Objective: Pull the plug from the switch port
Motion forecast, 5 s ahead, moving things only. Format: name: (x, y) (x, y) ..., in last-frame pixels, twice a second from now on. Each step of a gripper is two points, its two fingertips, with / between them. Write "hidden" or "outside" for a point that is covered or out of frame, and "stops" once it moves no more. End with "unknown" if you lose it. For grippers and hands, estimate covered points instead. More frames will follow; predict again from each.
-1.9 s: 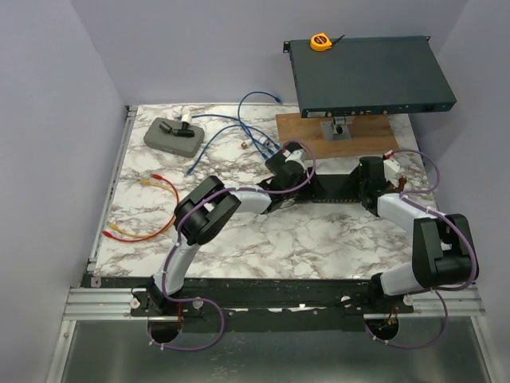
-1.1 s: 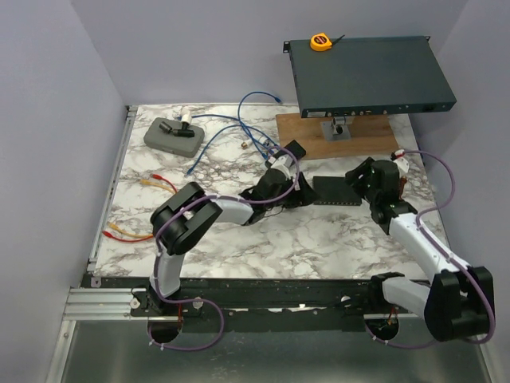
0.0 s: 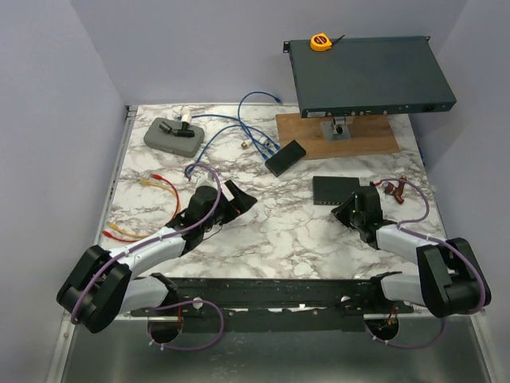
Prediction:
small black network switch: (285, 158) (285, 158) (285, 158) (285, 158) (285, 158) (283, 158) (281, 158) (276, 158) (263, 163) stops
white fitting with brass end: (252, 143) (252, 143) (252, 143) (252, 143) (252, 143) (251, 143) (251, 142) (248, 142) (239, 139) stops
robot's left gripper: (238, 208)/(255, 198) (231, 202)/(248, 192) (231, 201)/(247, 191) (228, 202)/(244, 188) (234, 205)/(249, 192) (231, 206)/(245, 193) (230, 211)/(244, 199) (231, 212)/(244, 199) (231, 214)/(245, 202) (227, 215)/(239, 203) (225, 220)/(238, 207)
robot's right gripper: (335, 210)/(335, 210) (337, 204)/(337, 204) (335, 200)/(336, 201) (307, 190)/(314, 193) (298, 172)/(306, 176) (304, 148)/(311, 156) (300, 146)/(305, 154) (294, 153)/(297, 157) (269, 173)/(273, 177) (259, 174)/(266, 176) (244, 156)/(256, 155)

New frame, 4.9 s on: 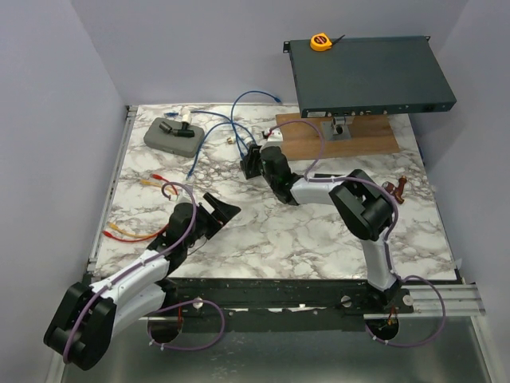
small black network switch: (261, 164) (261, 164) (269, 177) (261, 208) (254, 219) (254, 219) (252, 218) (251, 218) (244, 217) (229, 218) (225, 218)
blue ethernet cable: (234, 113) (234, 113) (241, 123) (250, 146) (253, 148) (253, 148) (253, 148) (253, 148) (263, 151) (287, 168) (292, 172)
blue ethernet cable: (218, 128) (218, 128) (226, 134) (240, 146) (242, 152) (242, 152) (242, 152) (242, 152) (253, 159) (275, 177) (280, 180)
blue ethernet cable: (221, 117) (221, 117) (232, 128) (245, 145) (245, 152) (245, 152) (245, 152) (245, 152) (255, 155) (275, 164) (280, 166)
white fitting with brass end: (237, 139) (237, 139) (237, 139) (244, 147) (244, 149) (244, 149) (244, 149) (244, 149) (252, 155) (272, 167) (276, 170)
robot's left gripper: (225, 220)/(238, 208) (221, 220)/(235, 208) (221, 222)/(234, 210) (220, 228)/(233, 216) (220, 228)/(233, 216) (233, 235)/(249, 227) (240, 228)/(256, 220) (236, 226)/(250, 218) (231, 218)/(243, 210) (218, 213)/(231, 205) (202, 213)/(216, 202)
robot's right gripper: (245, 157)/(256, 157) (247, 155)/(260, 153) (254, 169)/(267, 167) (245, 204)/(257, 200) (256, 186)/(271, 183) (261, 212)/(274, 208) (262, 216)/(274, 212) (255, 204)/(268, 199) (251, 222)/(258, 219) (232, 225)/(240, 224) (227, 211)/(240, 207)

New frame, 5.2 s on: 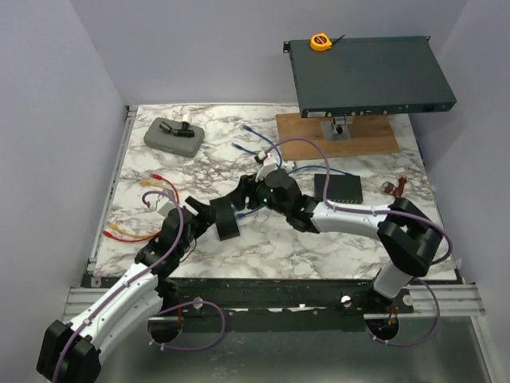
small black network switch: (225, 218) (225, 218) (225, 218) (223, 211) (222, 204) (226, 204) (225, 203) (225, 203) (227, 203) (238, 203) (243, 207)
blue ethernet cable: (292, 172) (292, 172) (292, 172) (296, 181) (297, 197) (291, 221) (283, 266) (284, 266) (286, 266) (294, 268) (303, 271)
blue ethernet cable: (280, 180) (280, 180) (280, 180) (285, 192) (293, 225) (286, 254) (269, 262) (269, 262) (270, 261) (279, 260) (285, 261)
blue ethernet cable: (280, 166) (280, 166) (280, 166) (288, 183) (295, 218) (287, 239) (296, 250) (296, 250) (298, 250) (309, 249) (320, 246)
robot's left gripper: (202, 219)/(216, 208) (223, 242)/(234, 239) (239, 246)/(248, 245) (229, 231)/(237, 227) (217, 223)/(225, 218) (217, 216)/(225, 211) (212, 215)/(222, 208) (195, 218)/(207, 205) (206, 211)/(214, 203) (220, 211)/(227, 204) (220, 220)/(228, 213)
robot's right gripper: (228, 195)/(242, 190) (228, 182)/(238, 178) (230, 191)/(239, 188) (245, 201)/(252, 200) (243, 216)/(250, 215) (237, 231)/(245, 231) (247, 216)/(259, 214) (244, 196)/(257, 196) (241, 202)/(253, 201) (251, 208)/(261, 207) (260, 215)/(271, 215)

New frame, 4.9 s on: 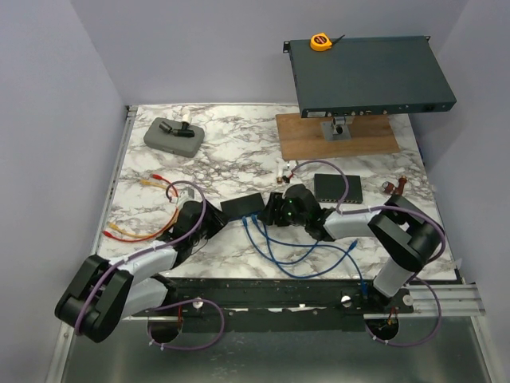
robot's left gripper: (222, 221)/(229, 215) (208, 215)/(226, 203) (218, 214)/(233, 204) (232, 199)/(249, 187) (235, 206)/(242, 202) (235, 208)/(240, 205) (236, 206)/(241, 203) (237, 206)/(241, 203) (237, 209)/(242, 207) (243, 219)/(248, 218) (244, 220)/(250, 218)
robot's right gripper: (258, 216)/(269, 216) (270, 198)/(285, 197) (269, 204)/(288, 206) (262, 210)/(277, 213) (266, 215)/(274, 217) (263, 214)/(268, 215) (260, 212)/(265, 213) stops

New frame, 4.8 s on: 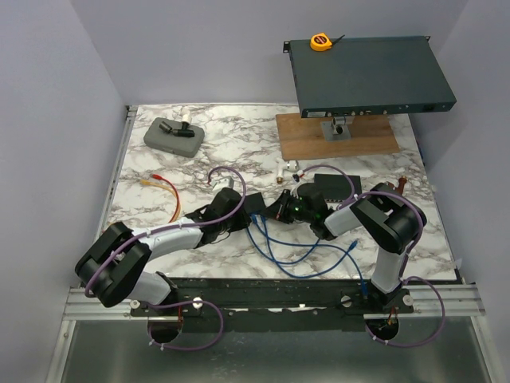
blue ethernet cable: (303, 271) (304, 274) (305, 277) (307, 278) (309, 278) (309, 278) (309, 278) (309, 278) (307, 278) (290, 250) (285, 218)
blue ethernet cable: (320, 246) (320, 251) (320, 256) (319, 259) (318, 261) (318, 261) (318, 262) (317, 263) (316, 263) (317, 259) (318, 255)
robot's left gripper: (244, 220)/(250, 219) (244, 221)/(250, 220) (245, 221)/(250, 219) (246, 220)/(251, 219) (242, 221)/(252, 218) (231, 226)/(240, 222) (227, 233)/(235, 228) stops
robot's right gripper: (262, 213)/(262, 214) (262, 215)/(262, 215) (264, 219)/(264, 219) (266, 223)/(266, 223) (268, 206)/(279, 206) (270, 237)/(280, 233) (274, 248)/(282, 245) (272, 250)/(281, 246) (272, 254)/(279, 251) (276, 238)/(276, 238) (280, 195)/(280, 195)

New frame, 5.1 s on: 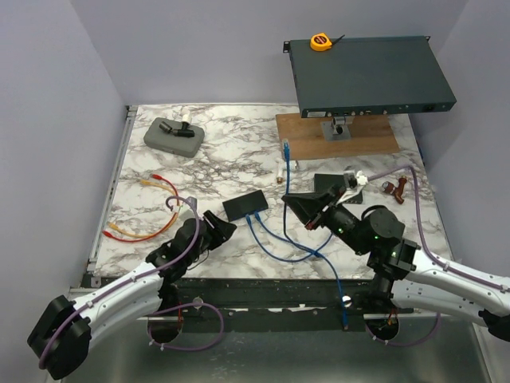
blue ethernet cable: (287, 214) (295, 204) (290, 202) (277, 203) (267, 197) (256, 192) (177, 157) (151, 158) (166, 175) (169, 193) (169, 204)
robot's left gripper: (226, 230)/(234, 225) (221, 219)/(230, 214) (228, 203)/(241, 211) (262, 211)/(267, 232) (274, 220)/(276, 229) (273, 225)/(273, 225) (164, 161)/(164, 161) (152, 174)/(152, 174) (162, 185)/(162, 185) (160, 189)/(186, 183) (191, 162)/(218, 154)
robot's right gripper: (284, 194)/(284, 194) (312, 184)/(312, 184) (282, 194)/(282, 194) (276, 194)/(276, 194) (274, 195)/(274, 195) (273, 199)/(282, 190) (305, 194)/(321, 186) (297, 208)/(315, 201) (295, 216)/(312, 209) (292, 218)/(312, 212) (285, 215)/(308, 209)

